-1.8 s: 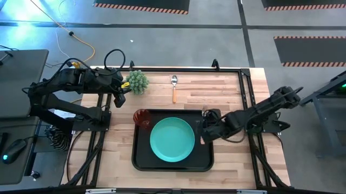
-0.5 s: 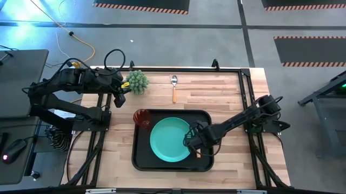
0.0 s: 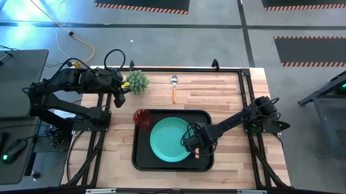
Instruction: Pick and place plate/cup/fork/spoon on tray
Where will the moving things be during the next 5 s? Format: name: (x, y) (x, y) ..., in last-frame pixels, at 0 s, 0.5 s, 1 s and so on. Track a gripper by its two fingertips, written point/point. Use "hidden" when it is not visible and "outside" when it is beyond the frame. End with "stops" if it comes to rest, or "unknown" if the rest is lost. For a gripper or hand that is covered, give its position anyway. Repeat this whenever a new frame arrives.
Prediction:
robot's right gripper: (196, 141)/(196, 141) (196, 142)/(197, 142) (195, 143)/(197, 143) (195, 143)/(197, 143) (195, 142)/(197, 143) (194, 142)/(198, 142) (197, 141)/(201, 141) (194, 142)/(198, 142) (193, 143)/(197, 144) (195, 143)/(200, 143) (196, 132)/(200, 132)

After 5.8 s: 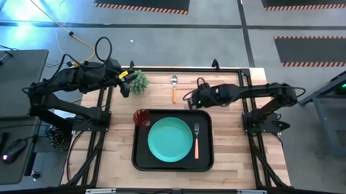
robot's left gripper: (135, 71)/(137, 75) (132, 67)/(135, 70) (130, 64)/(133, 66) (129, 63)/(133, 65) (129, 63)/(133, 66) (129, 63)/(133, 66) (129, 64)/(132, 67) (129, 65)/(132, 68) stops
robot's right gripper: (195, 102)/(199, 101) (187, 77)/(190, 75) (180, 48)/(182, 46) (177, 49)/(181, 47) (173, 66)/(178, 65) (171, 80)/(176, 79) (171, 90)/(176, 89) (171, 92)/(176, 91) stops

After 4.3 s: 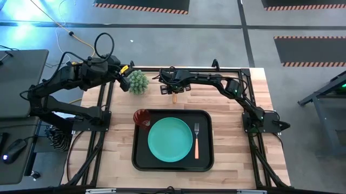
robot's right gripper: (171, 92)/(176, 91) (171, 94)/(176, 93) (174, 93)/(175, 93) (174, 93)/(175, 93) (174, 94)/(174, 94) (173, 92)/(174, 92) (175, 90)/(175, 90) (183, 87)/(184, 86) (196, 86)/(197, 85) (198, 83)/(199, 83) (210, 93)/(211, 93)

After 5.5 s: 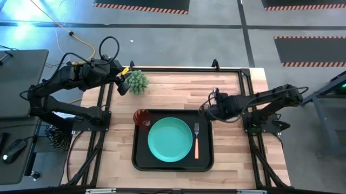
spoon with orange handle: (216, 105) (210, 119) (204, 131) (202, 137) (204, 141) stops
robot's right gripper: (214, 110)/(215, 110) (210, 122)/(211, 123) (204, 134)/(204, 134) (201, 141)/(201, 141) (204, 146)/(204, 146) (203, 146)/(204, 147) (203, 146)/(205, 147) (204, 147)/(206, 148) (203, 147)/(206, 147) (203, 146)/(206, 146) (198, 127)/(201, 127)

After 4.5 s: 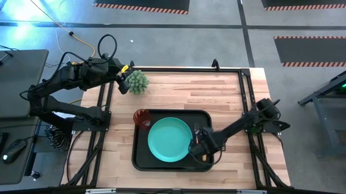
robot's left gripper: (130, 67)/(132, 71) (129, 68)/(132, 72) (125, 68)/(127, 73) (125, 68)/(128, 72) (125, 68)/(128, 72) (125, 68)/(128, 72) (125, 68)/(128, 72) (125, 68)/(128, 72) (125, 68)/(128, 72) (126, 69)/(128, 73) (122, 75)/(123, 79)
robot's right gripper: (203, 146)/(206, 146) (198, 127)/(201, 127) (201, 134)/(204, 134) (203, 144)/(207, 144) (203, 146)/(207, 146) (204, 145)/(206, 145) (203, 144)/(205, 144) (203, 144)/(205, 145) (201, 145)/(205, 145) (200, 134)/(205, 133) (186, 102)/(190, 101)

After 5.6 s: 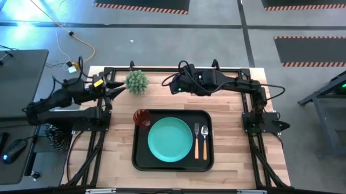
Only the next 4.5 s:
robot's left gripper: (125, 83)/(126, 87) (122, 87)/(123, 91) (128, 93)/(129, 96) (129, 95)/(131, 98) (129, 94)/(130, 97) (128, 93)/(130, 96) stops
robot's right gripper: (181, 80)/(185, 79) (180, 80)/(184, 79) (177, 80)/(181, 78) (180, 78)/(184, 76) (213, 56)/(217, 54) (231, 70)/(234, 68) (224, 91)/(225, 87) (225, 100)/(225, 96) (222, 112)/(222, 108) (219, 116)/(218, 112)

